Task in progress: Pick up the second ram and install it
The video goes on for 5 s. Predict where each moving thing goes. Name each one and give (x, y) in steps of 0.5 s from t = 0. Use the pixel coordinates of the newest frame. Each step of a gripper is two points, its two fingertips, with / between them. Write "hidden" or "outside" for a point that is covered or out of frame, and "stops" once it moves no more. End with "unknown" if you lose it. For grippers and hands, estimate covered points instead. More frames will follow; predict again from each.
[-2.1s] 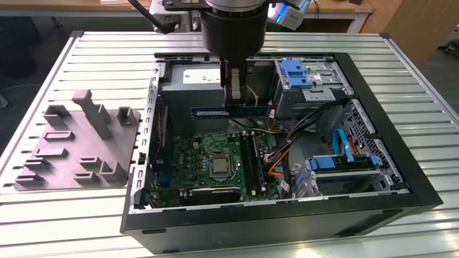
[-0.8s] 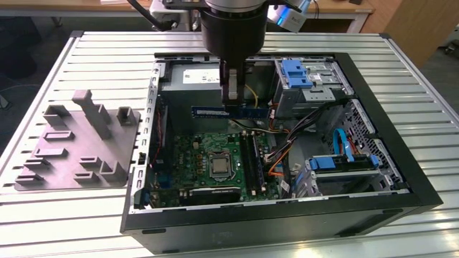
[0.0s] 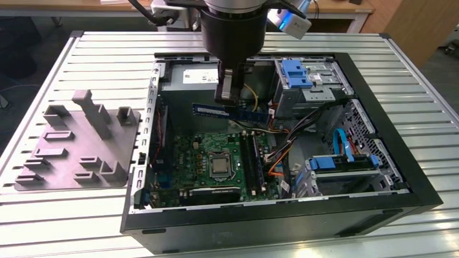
blue RAM stick: (230, 113) (230, 114) (231, 115) (231, 116) (231, 117) (231, 118) (231, 119) (231, 120) (231, 121) stops

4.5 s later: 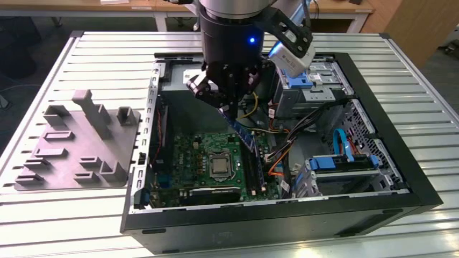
blue RAM stick: (232, 123) (232, 124) (232, 125) (232, 125) (231, 126) (231, 126) (231, 126) (233, 128) (236, 129) (240, 130) (242, 131)
gripper: (233, 120)/(233, 120) (233, 121)/(232, 121) (233, 121)/(232, 121) (232, 121)/(232, 122) (232, 122)/(231, 122) (232, 122)/(231, 122) (232, 123)/(231, 123) (233, 124)/(233, 124) (238, 124)/(238, 125) (242, 125)/(241, 125) (243, 126)/(242, 126)

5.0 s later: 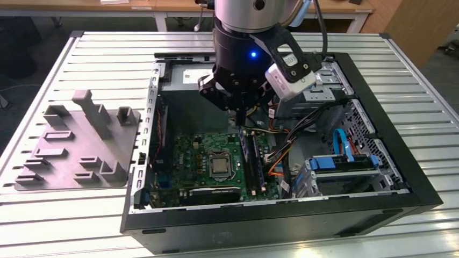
blue RAM stick: (242, 131) (242, 132) (242, 132) (242, 133) (244, 135) (245, 136) (246, 138) (247, 139) (248, 140) stops
gripper: (243, 126)/(242, 126) (243, 126)/(243, 126) (243, 126)/(243, 126) (245, 128)/(244, 128) (246, 129)/(245, 129) (247, 130)/(246, 131) (250, 131)/(249, 131) (250, 133)/(250, 133) stops

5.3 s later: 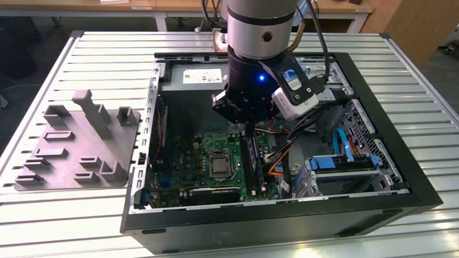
blue RAM stick: (250, 142) (251, 143) (254, 143) (258, 143) (258, 145) (257, 147) (256, 148) (256, 150) stops
gripper: (252, 136)/(252, 136) (253, 137)/(252, 137) (256, 137)/(255, 137) (260, 137)/(259, 137) (260, 139)/(259, 139) (259, 141)/(258, 141) (259, 144)/(258, 144) (258, 145)/(257, 145) (257, 148)/(257, 148) stops

